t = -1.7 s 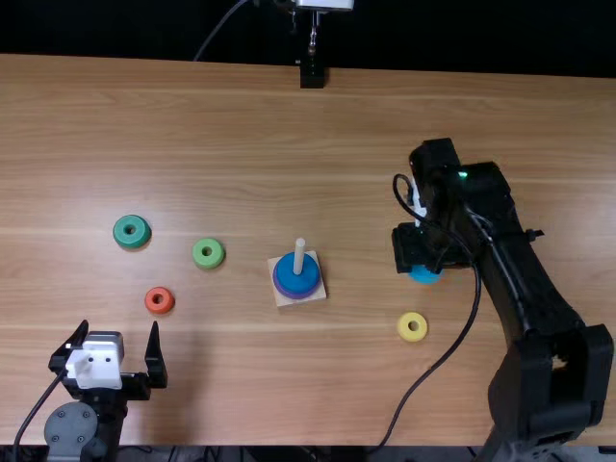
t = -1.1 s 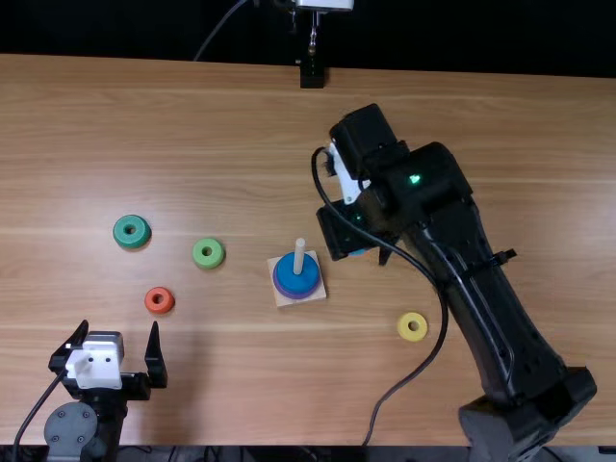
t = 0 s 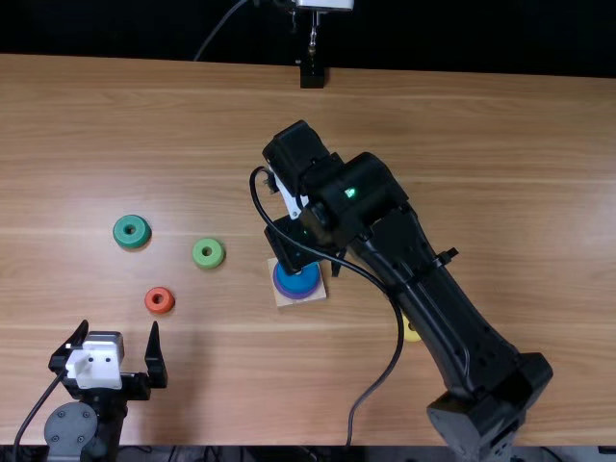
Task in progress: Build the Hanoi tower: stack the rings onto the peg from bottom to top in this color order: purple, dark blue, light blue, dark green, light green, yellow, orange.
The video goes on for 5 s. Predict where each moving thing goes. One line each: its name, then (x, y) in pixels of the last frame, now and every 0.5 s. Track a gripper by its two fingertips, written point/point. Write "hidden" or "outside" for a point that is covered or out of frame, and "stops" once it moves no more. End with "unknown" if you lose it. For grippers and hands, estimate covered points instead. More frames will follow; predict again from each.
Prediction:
light blue ring: hidden hidden (294, 249) (293, 265) stops
robot's right gripper: (279, 254)/(319, 233) (272, 248)/(311, 228) (271, 252)/(314, 230) (260, 240)/(315, 215) (256, 194)/(315, 174) (370, 187)/(433, 183) (459, 206)/(528, 211) (460, 274)/(531, 271) (449, 309)/(517, 304) (456, 316)/(521, 316) (454, 321)/(520, 320)

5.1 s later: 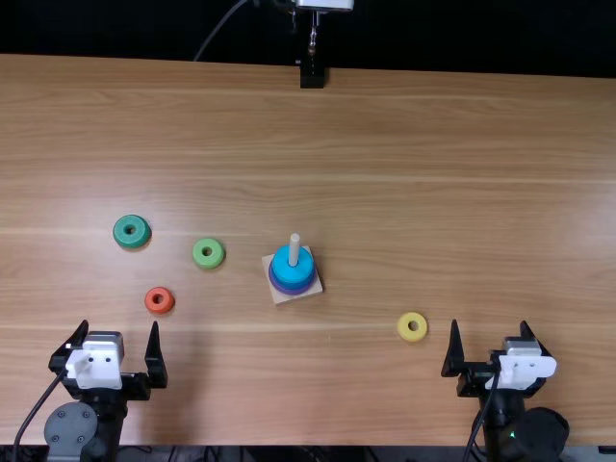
robot's left gripper: (92, 323)/(157, 325) (92, 323)/(157, 325) (92, 323)/(157, 325) (91, 327)/(156, 329) (60, 312)/(133, 309) (57, 342)/(124, 330) (65, 297)/(128, 287) (75, 255)/(135, 249) (89, 221)/(148, 219) (95, 226)/(151, 224) (97, 230)/(153, 228)

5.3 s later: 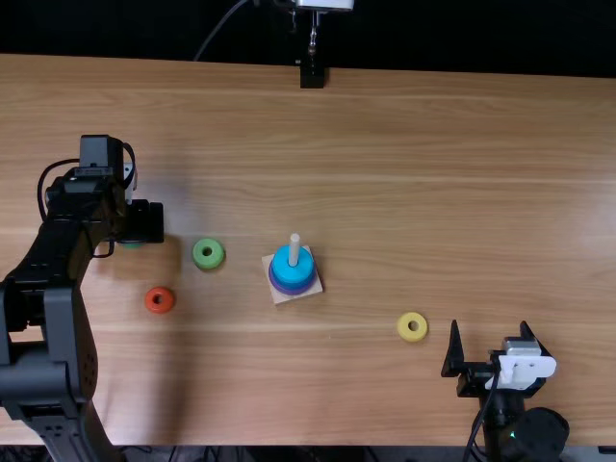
dark green ring: (132, 232) (133, 232) (118, 248) (145, 256) (191, 245) hidden hidden hidden hidden hidden hidden
robot's left gripper: (98, 231)/(152, 228) (114, 230)/(149, 228) (100, 250)/(139, 245) (122, 255)/(164, 256) (170, 239)/(212, 242) (219, 225)/(262, 230) (257, 218)/(299, 224) (270, 221)/(312, 227) (272, 224)/(313, 229) (277, 228)/(318, 234) (275, 232)/(322, 239)

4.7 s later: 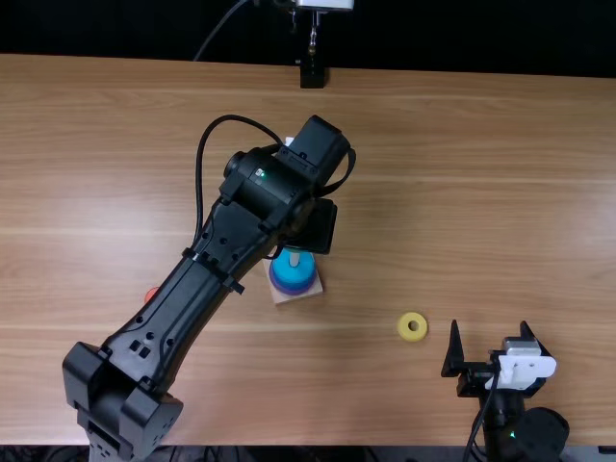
robot's left gripper: (278, 229)/(319, 235) (267, 239)/(321, 248) (230, 195)/(292, 194) (154, 202)/(219, 192) (141, 245)/(205, 257) (137, 254)/(197, 270) (162, 244)/(218, 261) (166, 241)/(221, 257) (170, 244)/(224, 260) (177, 244)/(229, 261) (187, 251)/(234, 265)

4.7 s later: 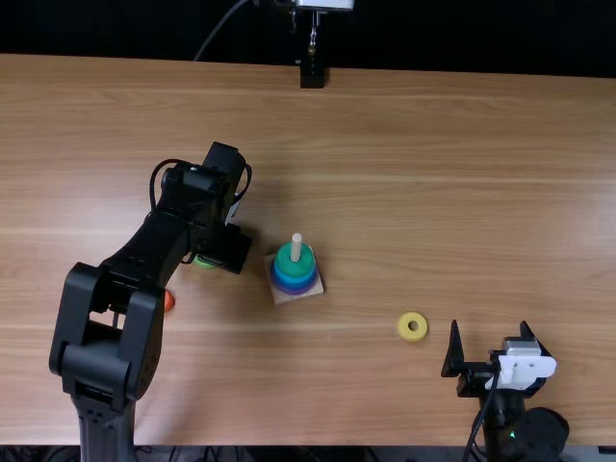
light green ring: (208, 253) (211, 255) (210, 254) (196, 244) (190, 234) hidden hidden hidden hidden (295, 254) (295, 254)
robot's left gripper: (177, 247)/(229, 264) (199, 249)/(232, 259) (197, 257)/(227, 266) (172, 242)/(208, 248) (182, 232)/(221, 235) (231, 216)/(269, 217) (259, 232)/(297, 234) (274, 234)/(312, 236) (278, 235)/(315, 238) (270, 235)/(323, 238) (229, 174)/(290, 169)

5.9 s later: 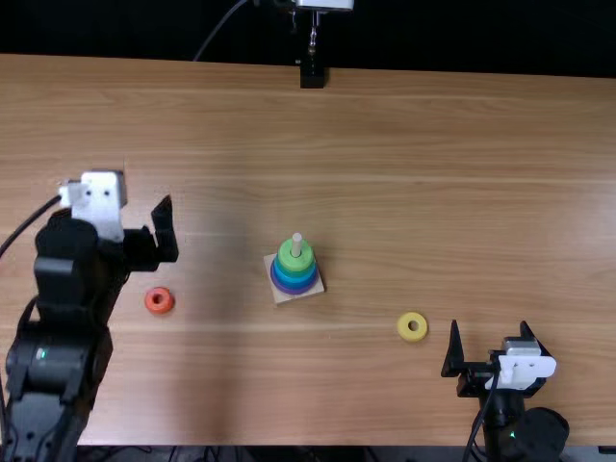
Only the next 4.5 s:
robot's left gripper: (102, 199)/(170, 199) (100, 288)/(166, 290) (105, 310)/(168, 314) (102, 309)/(165, 313) (105, 328)/(167, 330) stops
robot's right gripper: (454, 322)/(519, 321) (454, 322)/(519, 321) (454, 322)/(519, 321) (454, 322)/(519, 321) (454, 322)/(519, 321) (454, 322)/(519, 321) (454, 322)/(519, 321) (462, 311)/(530, 312) (501, 282)/(585, 282) (436, 292)/(501, 291)

